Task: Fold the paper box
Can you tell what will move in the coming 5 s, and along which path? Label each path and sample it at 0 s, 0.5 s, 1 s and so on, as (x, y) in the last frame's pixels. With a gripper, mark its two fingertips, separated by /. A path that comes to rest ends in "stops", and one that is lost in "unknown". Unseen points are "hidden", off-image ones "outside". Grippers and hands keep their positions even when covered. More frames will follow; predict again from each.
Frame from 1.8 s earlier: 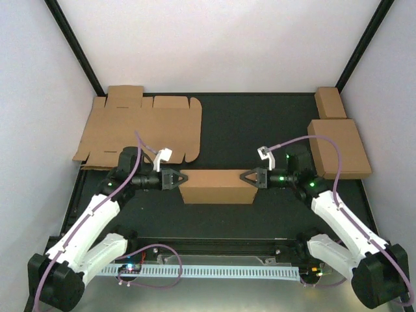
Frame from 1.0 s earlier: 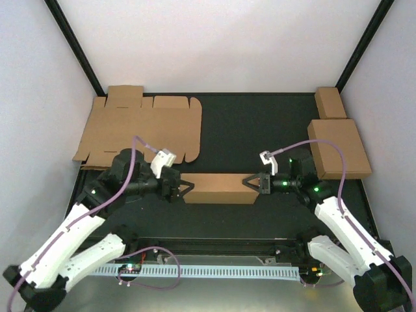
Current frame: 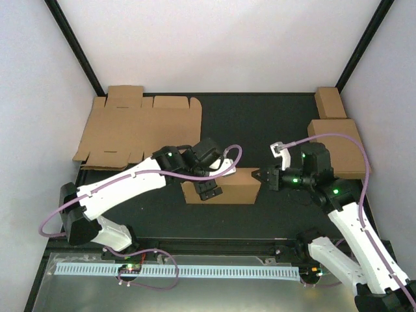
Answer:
robot's left gripper: (209, 166)/(218, 192) (216, 164)/(222, 187) (220, 166)/(225, 181) (216, 172)/(221, 187) (211, 174)/(218, 196) (210, 164)/(220, 189) (216, 168)/(224, 191) (216, 170)/(223, 193) (217, 172)/(224, 194) (218, 173)/(225, 193) (219, 174)/(224, 190)
robot's right gripper: (253, 174)/(253, 174) (255, 175)/(255, 175) (260, 172)/(260, 172) (266, 163)/(288, 168) (266, 164)/(287, 174) (263, 164)/(283, 173) stops

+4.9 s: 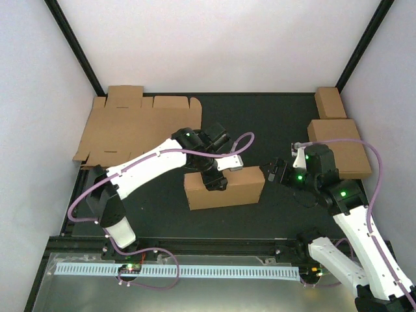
folded brown cardboard box: (224, 187) (218, 182) (217, 171) (219, 165) (220, 167) (220, 170) (224, 160) (229, 146) (239, 134) (279, 136) (319, 137)
robot's left gripper: (219, 174)/(224, 190) (212, 170)/(218, 187) (196, 164)/(204, 182) (193, 163)/(201, 182) (193, 166)/(200, 186) (195, 168)/(201, 188) (197, 169)/(203, 190) (197, 168)/(205, 199) (175, 169)/(184, 206) (176, 172)/(185, 208) (186, 174)/(194, 209)
robot's right gripper: (261, 166)/(281, 173) (271, 160)/(293, 169) (281, 151)/(301, 166) (265, 150)/(270, 172) (258, 144)/(257, 169) (251, 146)/(253, 172) (238, 158)/(241, 177) (247, 148)/(248, 165) (253, 127)/(255, 139) (297, 123)/(297, 130) (331, 147)/(330, 157)

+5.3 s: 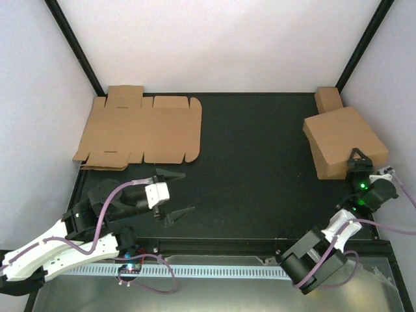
folded brown cardboard box: (345, 138) (358, 143) (356, 133) (353, 126) (349, 130) (345, 133) (347, 133) (348, 135) (348, 138) (351, 140) (350, 144)
robot's right gripper: (356, 149)/(354, 160) (370, 152)/(366, 163) (367, 138)/(364, 148) (367, 134)/(363, 143) (360, 139)/(357, 148) (354, 141)/(349, 150) (357, 143)/(352, 152) (355, 143)/(351, 152) (357, 144)/(351, 161) (361, 151)/(358, 176) (362, 168)/(363, 194)

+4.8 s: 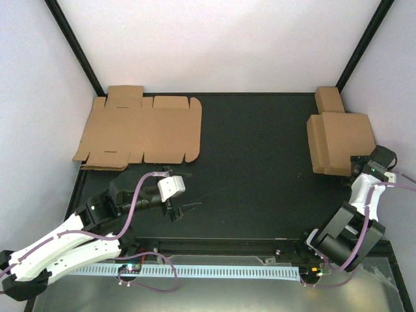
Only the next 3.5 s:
robot's left gripper: (192, 175)/(201, 204) (193, 175)/(202, 204) (187, 169)/(201, 194) (180, 166)/(199, 185) (176, 167)/(197, 181) (165, 167)/(188, 173) (152, 167)/(174, 167) (132, 160)/(157, 157)
robot's right gripper: (360, 163)/(359, 189) (370, 167)/(372, 195) (339, 126)/(354, 148) (278, 129)/(299, 134) (264, 148)/(282, 149) (255, 156)/(272, 154) (249, 159)/(268, 155) (266, 148)/(289, 149)

